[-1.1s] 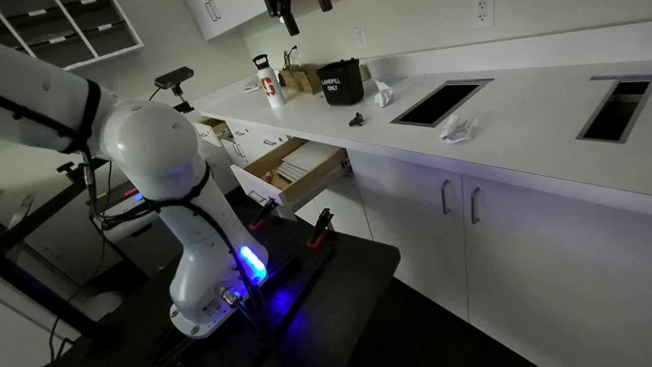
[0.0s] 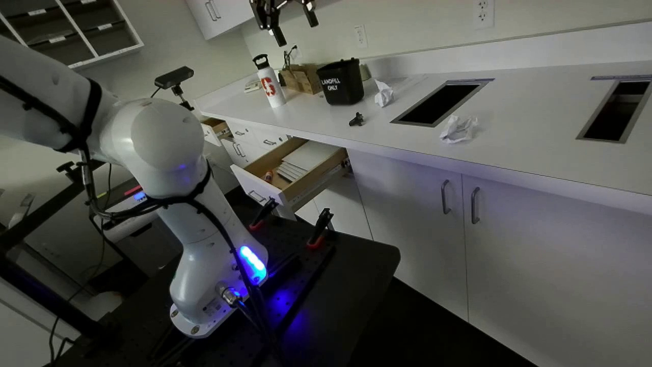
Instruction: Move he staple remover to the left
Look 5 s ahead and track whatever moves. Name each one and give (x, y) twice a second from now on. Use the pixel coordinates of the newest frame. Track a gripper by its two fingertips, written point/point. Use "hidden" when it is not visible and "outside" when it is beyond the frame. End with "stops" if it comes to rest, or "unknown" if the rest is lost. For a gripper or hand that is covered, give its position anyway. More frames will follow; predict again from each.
gripper: (315, 28)/(285, 46) (312, 59)/(287, 69) (316, 68)/(293, 77) (322, 74)/(305, 77) (340, 97)/(331, 92) (354, 109)/(351, 99) (354, 108)/(350, 100) (355, 115)/(352, 106) (360, 123)/(358, 114) (361, 124)/(360, 120) (361, 123)/(360, 120)

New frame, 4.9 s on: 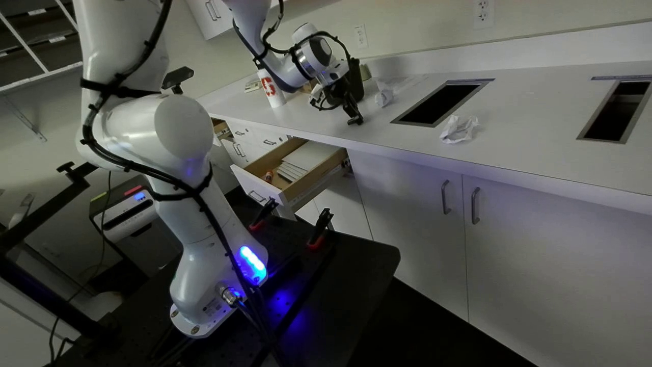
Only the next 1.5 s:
black staple remover: (356, 119) (348, 111) (329, 109) (325, 115)
gripper: (361, 123)/(361, 120) (353, 114)/(353, 111) (334, 111)/(332, 109) (330, 117)/(328, 115)

